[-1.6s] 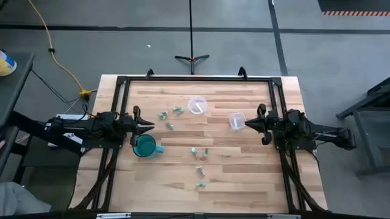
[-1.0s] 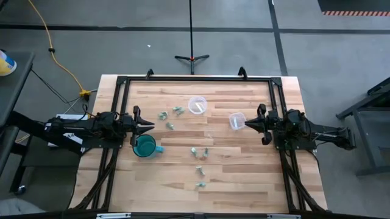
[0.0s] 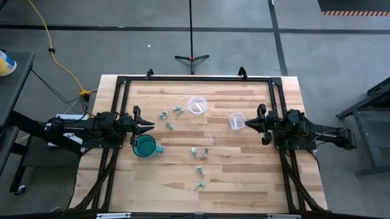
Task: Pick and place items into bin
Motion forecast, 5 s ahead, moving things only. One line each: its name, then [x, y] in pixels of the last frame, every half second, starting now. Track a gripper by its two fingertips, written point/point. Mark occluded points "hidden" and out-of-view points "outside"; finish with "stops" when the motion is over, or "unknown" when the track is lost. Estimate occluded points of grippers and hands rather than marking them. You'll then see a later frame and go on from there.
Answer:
robot's right gripper: [245, 123]/[245, 123] [245, 123]/[245, 123] [245, 123]/[245, 123] [245, 123]/[245, 123] [245, 123]/[245, 122] [245, 119]/[245, 119] [243, 118]/[243, 111] [226, 140]/[224, 129] [214, 149]/[211, 138] [208, 154]/[205, 144] [207, 156]/[205, 146]

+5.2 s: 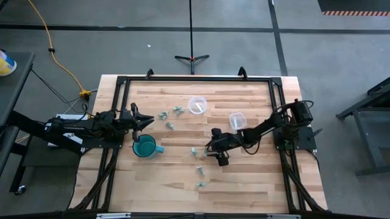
robot's right gripper: [207, 156]/[205, 147] [206, 155]/[205, 150] [206, 155]/[205, 149] [203, 153]/[203, 147] [203, 153]/[203, 147] [203, 153]/[203, 147] [203, 153]/[203, 147] [203, 153]/[203, 149] [209, 135]/[210, 135] [235, 120]/[235, 119] [235, 119]/[236, 117]

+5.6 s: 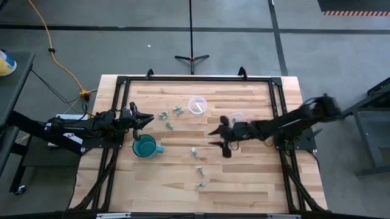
teal wing screw: [194, 151] [194, 151] [194, 151] [194, 150] hidden hidden hidden hidden hidden [235, 121] [235, 121]
robot's right gripper: [208, 143]/[208, 135] [196, 158]/[195, 149] [195, 157]/[195, 148] [195, 154]/[195, 153] [211, 129]/[211, 129] [235, 125]/[236, 125] [235, 124]/[238, 119] [207, 160]/[205, 151] [202, 174]/[201, 164] stops

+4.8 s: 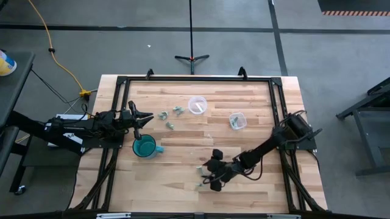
teal wing screw: [200, 170] [200, 170] [201, 165] [211, 145] hidden hidden hidden hidden [236, 120] stops
robot's right gripper: [201, 176]/[202, 166] [200, 176]/[201, 167] [199, 171]/[199, 170] [218, 140]/[218, 140] [238, 121]/[238, 121] [240, 118]/[240, 118] [239, 120]/[240, 118] [233, 124]/[238, 118] [205, 170]/[204, 161] [202, 189]/[200, 180] [203, 187]/[201, 179]

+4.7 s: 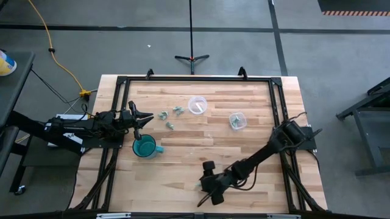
teal wing screw: [200, 185] [201, 184] [203, 181] hidden hidden hidden hidden hidden [237, 123] stops
robot's left gripper: [153, 113]/[154, 117] [153, 113]/[154, 117] [153, 113]/[154, 117] [153, 113]/[154, 117] [153, 113]/[154, 117] [153, 113]/[154, 117] [153, 113]/[154, 117] [153, 113]/[154, 117] [153, 113]/[154, 117] [151, 109]/[152, 116] [167, 109]/[170, 121]
robot's right gripper: [202, 190]/[200, 181] [203, 186]/[202, 180] [205, 179]/[205, 179] [230, 125]/[230, 125] [239, 117]/[239, 117] [239, 117]/[239, 117] [241, 119]/[242, 117] [217, 119]/[217, 116] [241, 120]/[241, 119] [245, 118]/[245, 117] [245, 118]/[245, 117]

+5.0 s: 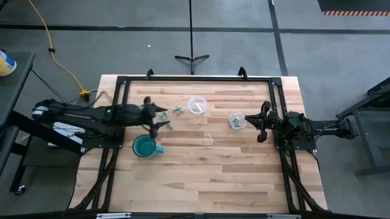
teal wing screw: [169, 126] [169, 126] [169, 126] hidden hidden hidden hidden hidden [199, 104] stops
robot's left gripper: [167, 109]/[170, 121] [163, 109]/[165, 119] [173, 117]/[173, 126] [172, 122]/[171, 132] [172, 127]/[171, 131] [194, 115]/[194, 117] [199, 100]/[199, 103] [188, 96]/[189, 104] [158, 106]/[161, 116] [160, 109]/[162, 119] [161, 113]/[162, 118]

